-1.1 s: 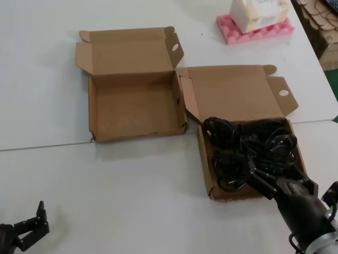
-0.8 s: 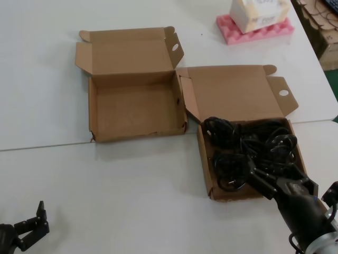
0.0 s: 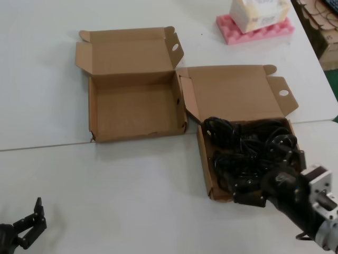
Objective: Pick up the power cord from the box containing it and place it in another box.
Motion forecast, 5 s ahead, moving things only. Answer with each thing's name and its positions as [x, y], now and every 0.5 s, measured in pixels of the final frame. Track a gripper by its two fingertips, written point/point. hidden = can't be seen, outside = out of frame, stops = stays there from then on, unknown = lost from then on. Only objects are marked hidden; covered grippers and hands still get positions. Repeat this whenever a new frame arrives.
bundled black power cord: [255, 162] [255, 162] [255, 165] [256, 160] [257, 156] [258, 153] [252, 128] [205, 99] [162, 82] [155, 88] [152, 92]
robot's left gripper: [1, 191]/[56, 190] [10, 187]/[50, 187] [23, 184]/[39, 184] [28, 183]/[35, 183] stops
robot's right gripper: [228, 172]/[274, 145] [225, 188]/[257, 145] [237, 186]/[262, 146] [233, 173]/[253, 141] [237, 163]/[246, 149] [242, 157]/[246, 149] [242, 132]/[247, 124] [188, 102]/[193, 95] [145, 89]/[148, 82] [145, 87]/[148, 80] [133, 93]/[141, 79]

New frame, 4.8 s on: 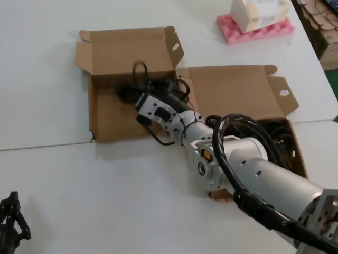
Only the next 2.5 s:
robot's left gripper: [29, 183]/[34, 183] [29, 183]/[34, 183] [29, 183]/[34, 183] [26, 184]/[37, 183] [17, 185]/[44, 185] [5, 189]/[53, 188]
robot's right gripper: [138, 91]/[143, 81] [131, 87]/[147, 71] [116, 58]/[152, 47] [131, 75]/[174, 66] [155, 95]/[198, 90] [183, 115]/[225, 115]

